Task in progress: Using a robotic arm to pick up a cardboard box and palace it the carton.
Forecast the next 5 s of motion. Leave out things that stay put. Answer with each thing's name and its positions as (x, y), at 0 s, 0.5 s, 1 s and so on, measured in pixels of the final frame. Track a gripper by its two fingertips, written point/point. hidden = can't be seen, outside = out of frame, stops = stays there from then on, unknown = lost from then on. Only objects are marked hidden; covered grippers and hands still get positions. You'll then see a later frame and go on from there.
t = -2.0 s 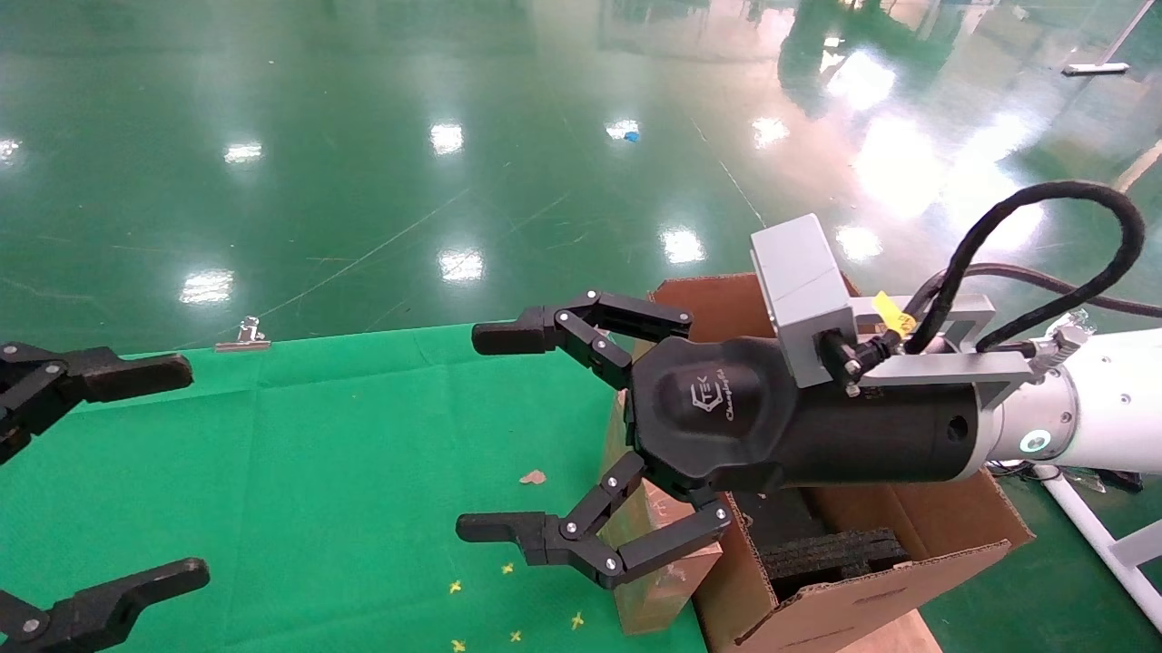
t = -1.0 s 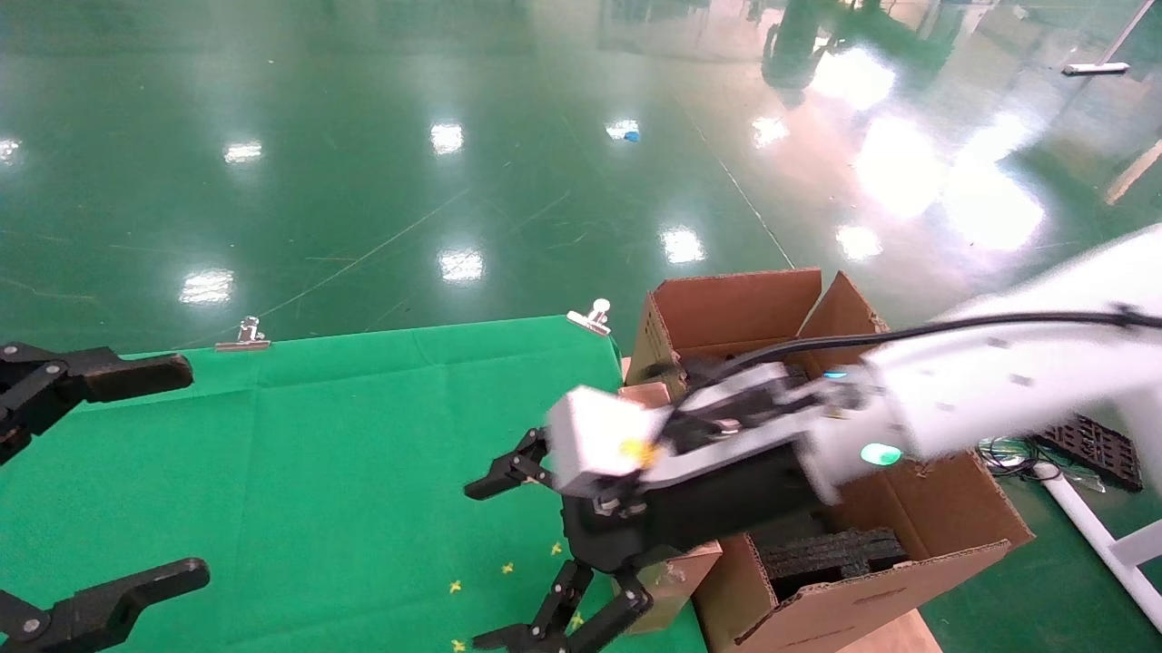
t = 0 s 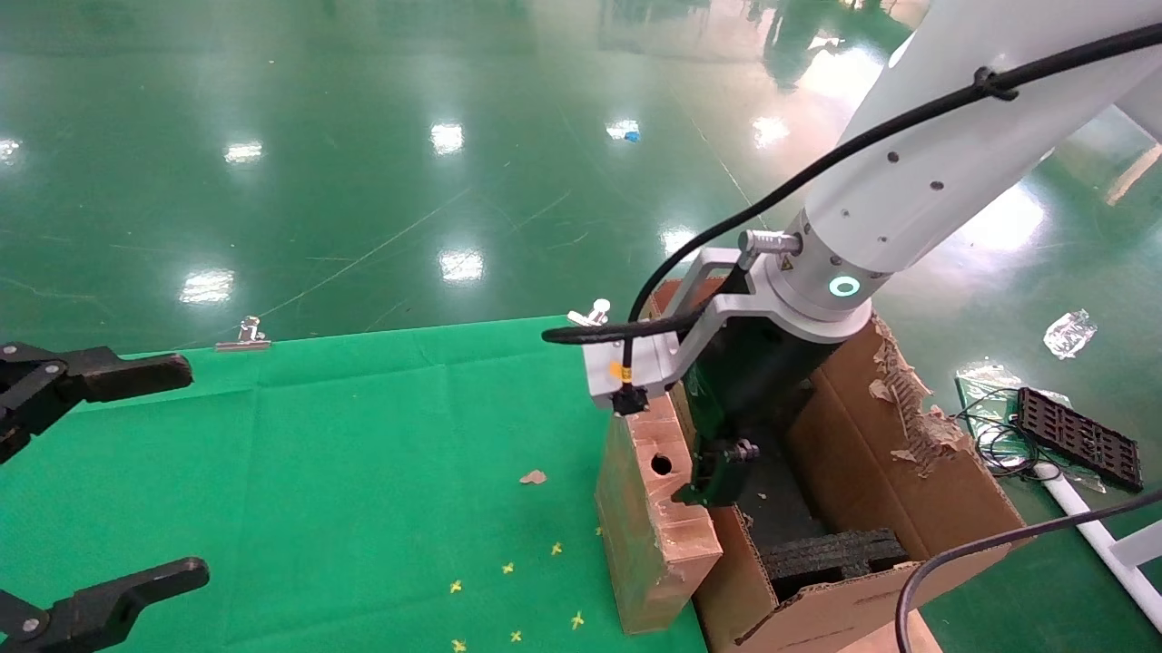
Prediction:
small brown cardboard box: (654, 506) (654, 506) (654, 506) (654, 506) (654, 506) (658, 506) (649, 472) (637, 308) (821, 227) (870, 361) (878, 432)
robot's left gripper: outside/(42, 459) outside/(42, 459) outside/(42, 459) outside/(42, 459) outside/(42, 459) outside/(48, 463) (83, 612)/(76, 483) (100, 561)/(97, 517) (101, 544)/(100, 533) (101, 544)/(101, 533) (99, 565)/(96, 514)
robot's right gripper: (664, 505)/(644, 421) (682, 518)/(662, 435) (665, 505)/(689, 434) (629, 522)/(683, 479) (627, 520)/(679, 477) (636, 522)/(681, 484) (633, 497)/(655, 477) (647, 284)/(658, 276) (827, 268)/(838, 263) (886, 374)/(898, 371) (883, 426)/(895, 423)

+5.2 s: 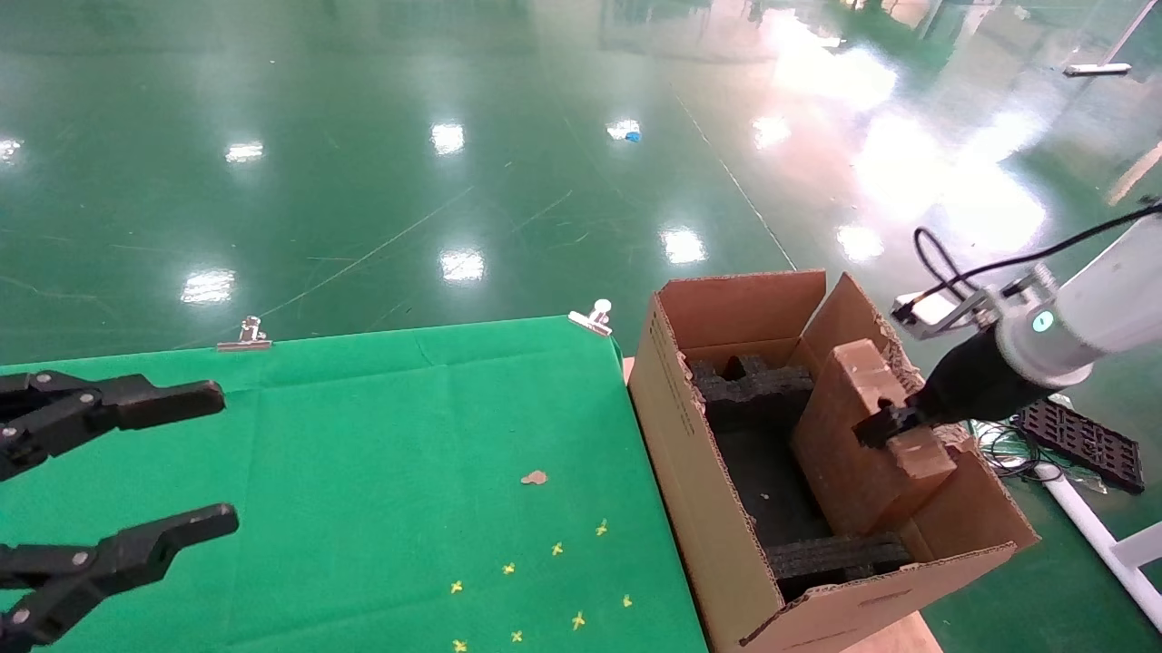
small brown cardboard box: (870, 443) (852, 456) (851, 458) (824, 472) (806, 486) stops
robot's left gripper: (95, 583)/(89, 501) (69, 636)/(61, 471) outside/(44, 460) stops
robot's right gripper: (874, 442)/(885, 439) (855, 467)/(866, 464) (855, 469)/(867, 466) (852, 458)/(875, 451) (829, 374)/(871, 358) (820, 210)/(873, 182) (722, 222)/(766, 189) (599, 290)/(632, 244) (522, 361)/(546, 290) (486, 466)/(499, 347) (485, 550)/(488, 393)

